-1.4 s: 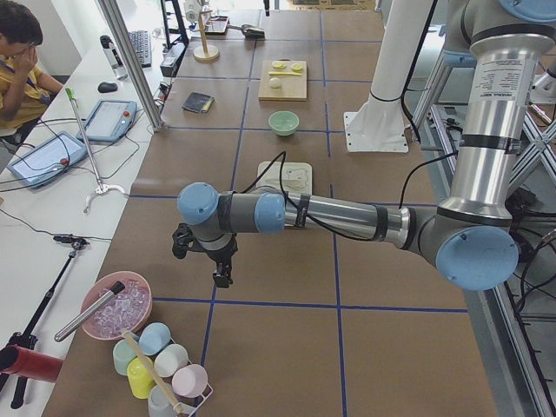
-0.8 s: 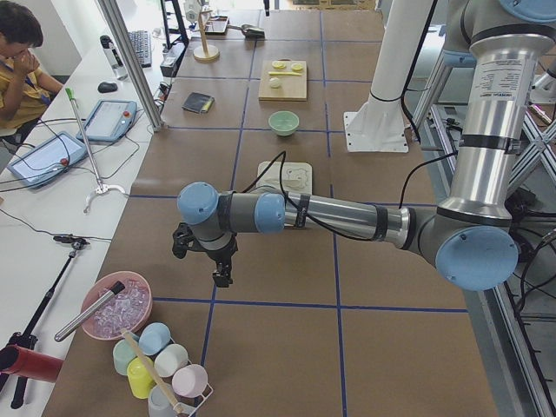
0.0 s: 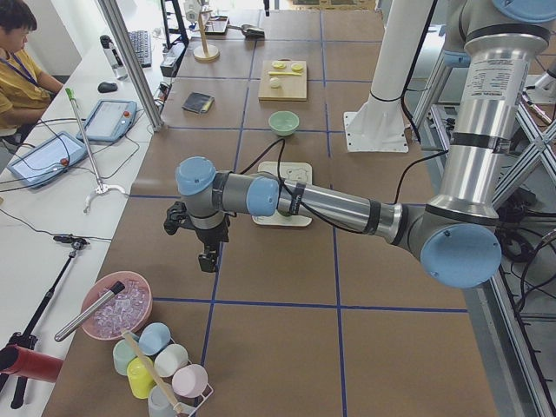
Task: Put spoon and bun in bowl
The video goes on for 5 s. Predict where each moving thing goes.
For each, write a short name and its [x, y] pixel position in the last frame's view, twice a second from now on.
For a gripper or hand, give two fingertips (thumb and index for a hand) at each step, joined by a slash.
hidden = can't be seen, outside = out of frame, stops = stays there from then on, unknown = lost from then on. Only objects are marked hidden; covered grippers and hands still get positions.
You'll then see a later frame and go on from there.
white spoon: [289, 181] [289, 181] [289, 181] [289, 181] [289, 181] [289, 181] [288, 173] [282, 148] [277, 123] stops
robot's left gripper: [216, 270]/[226, 243] [228, 224]/[242, 203] [258, 186]/[267, 167] [269, 186]/[277, 169] [272, 187]/[280, 172] [274, 187]/[280, 174] [276, 184]/[279, 179] [274, 163]/[275, 160] [274, 125]/[274, 121] [271, 116]/[272, 113] [274, 123]/[275, 113]

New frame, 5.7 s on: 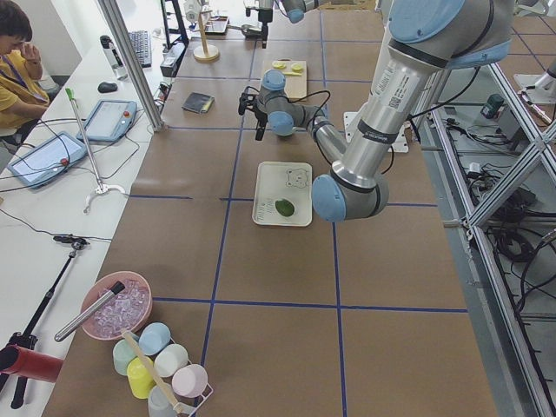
robot's left gripper: [258, 140]/[261, 122] [252, 156]/[257, 138] [252, 158]/[257, 140] [252, 158]/[257, 140] [253, 159]/[257, 140] stops
robot's right gripper: [267, 48]/[266, 44] [273, 73]/[273, 67] [279, 83]/[279, 75] [282, 88]/[281, 79] [279, 87]/[279, 79] [277, 87]/[277, 80] [275, 85]/[275, 82] [272, 91]/[273, 88] [283, 108]/[285, 105] [286, 114]/[288, 110] [287, 115]/[289, 109]

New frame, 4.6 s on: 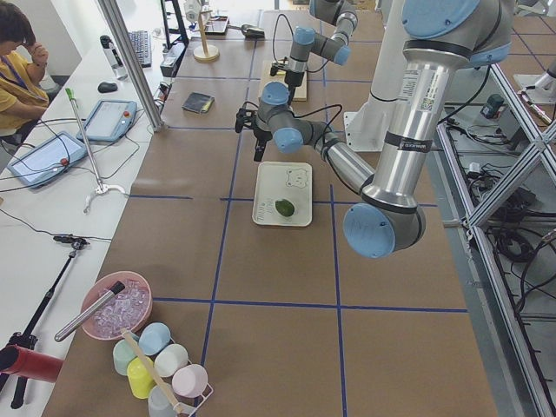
person's raised hand: [30, 50]/[24, 44] [26, 49]/[22, 42] [23, 47]/[19, 40] [19, 46]/[17, 38] [18, 47]/[17, 39] [18, 46]/[17, 38] [18, 45]/[17, 37] [18, 43]/[17, 35] [18, 41]/[17, 33] stops
robot's left gripper: [257, 160]/[261, 142] [256, 161]/[261, 142] [258, 170]/[263, 152] [250, 189]/[258, 171] [235, 219]/[250, 200] [230, 254]/[247, 232] [238, 263]/[253, 238] [241, 268]/[252, 242] [249, 281]/[263, 255] [259, 284]/[270, 256] [261, 286]/[269, 257]
robot's right gripper: [286, 114]/[288, 110] [287, 115]/[290, 109] [286, 108]/[289, 101] [283, 73]/[285, 65] [279, 39]/[278, 31] [279, 16]/[276, 8] [281, 8]/[277, 1] [285, 10]/[281, 3] stops

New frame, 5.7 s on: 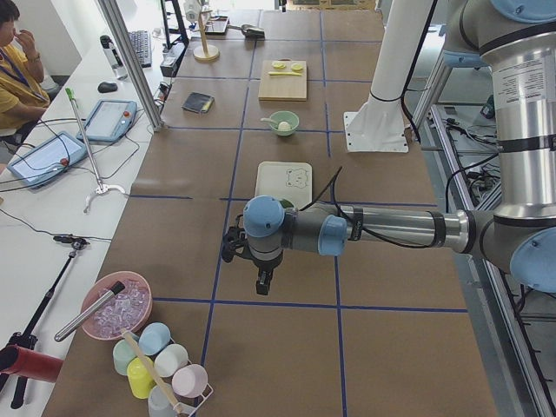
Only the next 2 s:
person's raised hand: [17, 38]/[17, 31] [23, 41]/[24, 34] [29, 43]/[30, 36] [29, 44]/[28, 35] [29, 44]/[25, 34]
robot's left gripper: [266, 288]/[273, 259] [254, 287]/[262, 258] [253, 302]/[260, 272] [255, 301]/[262, 271] [258, 299]/[264, 269]

